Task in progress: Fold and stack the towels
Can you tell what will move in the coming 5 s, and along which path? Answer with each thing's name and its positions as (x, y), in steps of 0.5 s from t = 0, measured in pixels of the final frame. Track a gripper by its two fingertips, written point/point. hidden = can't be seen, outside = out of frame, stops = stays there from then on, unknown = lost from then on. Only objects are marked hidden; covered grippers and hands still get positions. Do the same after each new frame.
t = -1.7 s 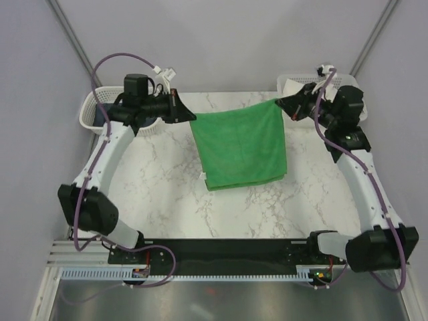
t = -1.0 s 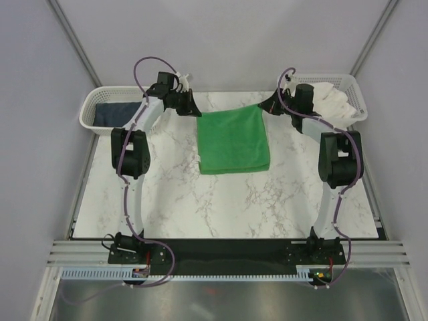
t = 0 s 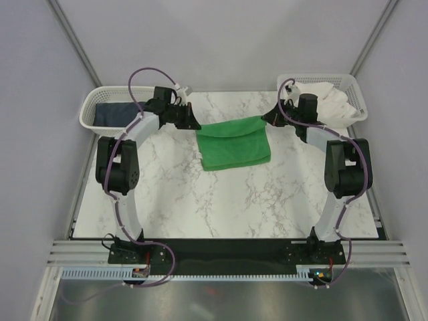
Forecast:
green towel: (233, 144) (235, 149) (235, 151) (236, 152) (237, 152) (237, 152) (237, 152) (237, 152) (237, 152) (235, 149) (233, 145)
robot's left gripper: (201, 128)/(201, 128) (206, 144)/(206, 144) (206, 151)/(206, 151) (202, 158)/(207, 159) (206, 147)/(211, 148) (205, 170)/(209, 169) (201, 163)/(208, 162) (192, 160)/(203, 158) (197, 157)/(207, 153) (205, 155)/(207, 154) (208, 147)/(208, 147)
robot's right gripper: (263, 118)/(263, 118) (264, 127)/(264, 127) (268, 139)/(268, 139) (270, 145)/(274, 145) (270, 135)/(273, 136) (265, 155)/(267, 156) (266, 154)/(269, 155) (267, 142)/(270, 143) (263, 150)/(265, 151) (263, 150)/(266, 151) (267, 130)/(269, 131)

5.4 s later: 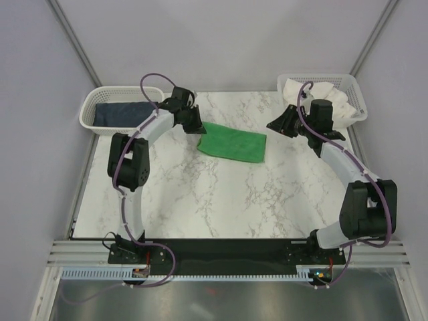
green towel: (232, 142) (220, 137) (203, 130) (185, 122) (169, 115) (152, 108) (140, 111) (132, 112) (128, 112) stops
robot's left gripper: (205, 133)/(205, 133) (194, 129)/(194, 129) (180, 113)/(180, 113) (161, 105)/(161, 105) (134, 94)/(134, 94) (118, 99)/(118, 99) (110, 106)/(110, 106) (104, 106)/(104, 106) (94, 105)/(109, 106) (127, 72)/(149, 73) (196, 114)/(215, 116)
robot's right gripper: (268, 126)/(271, 127) (269, 123)/(272, 124) (266, 124)/(273, 127) (263, 124)/(276, 129) (263, 124)/(276, 129) (263, 123)/(276, 127) (263, 123)/(275, 128) (262, 124)/(274, 128) (262, 123)/(273, 127) (266, 120)/(278, 125) (295, 72)/(313, 81)

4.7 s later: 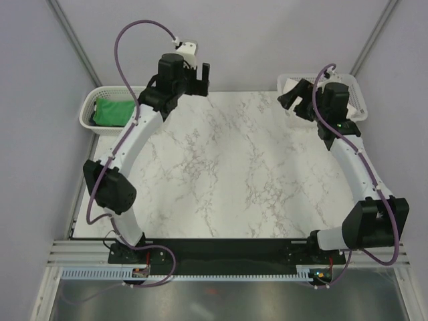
white towel: (318, 101) (318, 101) (318, 101) (327, 87) (339, 68) (276, 150) (240, 181) (237, 181) stops
robot's left gripper: (184, 79)/(207, 83) (195, 139)/(212, 142) (196, 147)/(211, 151) (196, 144)/(212, 148) (198, 117)/(214, 123) (180, 133)/(197, 139) (168, 152)/(187, 152) (173, 157)/(192, 155) (175, 172)/(193, 169) (171, 172)/(189, 168) (172, 172)/(189, 167)
robot's right gripper: (280, 99)/(295, 107) (293, 88)/(310, 95) (304, 108)/(314, 110) (320, 80)/(320, 80) outside (266, 93)/(266, 93) (203, 152)/(206, 152) (214, 127)/(234, 126) (242, 182)/(257, 185) (235, 192)/(248, 194) (234, 189)/(239, 189)

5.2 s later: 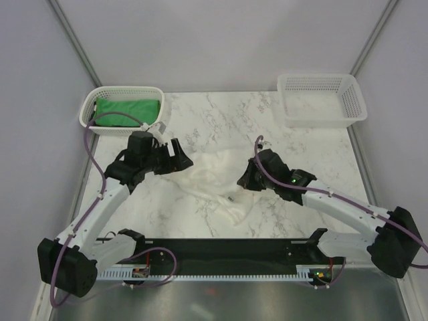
robot's left gripper: (175, 166)/(191, 163) (181, 146)/(197, 143) (177, 175)/(192, 173) (174, 191)/(187, 186) (183, 185)/(194, 180) (172, 160)/(184, 152) (168, 182)/(178, 175) (176, 194)/(186, 186) (178, 188)/(188, 179) (177, 185)/(186, 176) (175, 181)/(183, 174)
robot's right gripper: (238, 182)/(238, 182) (244, 137)/(244, 137) (253, 150)/(258, 152) (260, 147)/(270, 152) (262, 164)/(268, 167) (258, 166)/(265, 169) (256, 171)/(262, 175) (255, 166)/(260, 170) (254, 163)/(261, 169) (255, 165)/(261, 170) (259, 164)/(264, 168)

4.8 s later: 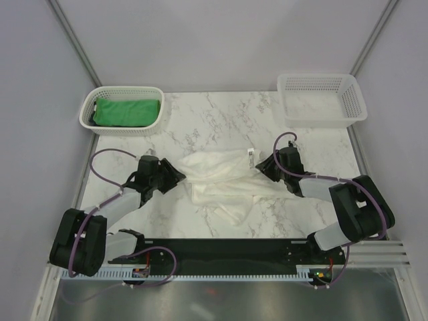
robot's left gripper: (176, 183)/(184, 176) (175, 180)/(181, 175) (180, 174)/(180, 174) (185, 166)/(185, 166) (192, 161)/(199, 158) (182, 170)/(191, 165) (172, 175)/(182, 170) (178, 182)/(187, 176) (178, 178)/(184, 174) (176, 178)/(182, 173) (180, 174)/(181, 174)
robot's right gripper: (257, 166)/(261, 170) (262, 163)/(263, 164) (262, 160)/(263, 161) (267, 146)/(268, 147) (263, 155)/(264, 156) stops

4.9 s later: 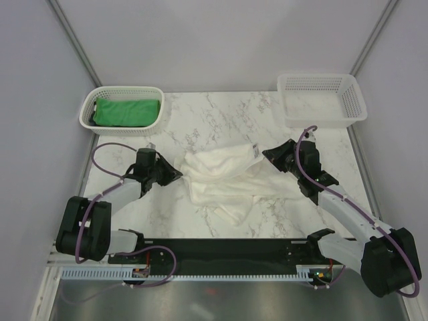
white towel: (237, 179) (237, 179) (237, 181) (237, 136) (250, 79) (254, 93) (258, 135) (249, 147) (230, 131) (226, 134) (223, 138)
robot's left gripper: (180, 175)/(181, 174) (178, 173)/(178, 173) (179, 169)/(179, 169) (177, 57)/(178, 57) (166, 16)/(166, 16) (133, 58)/(134, 58) (105, 97)/(105, 97) (132, 44)/(133, 44) (163, 50)/(163, 50) (170, 51)/(170, 51) (172, 90)/(172, 90)
robot's right gripper: (264, 152)/(265, 153) (267, 154)/(268, 155) (277, 162)/(278, 163) (270, 43)/(271, 44) outside (360, 34)/(361, 34) (406, 72)/(406, 70) (328, 21)/(329, 21) (275, 46)/(276, 47) (263, 56)/(263, 57) (262, 86)/(263, 86)

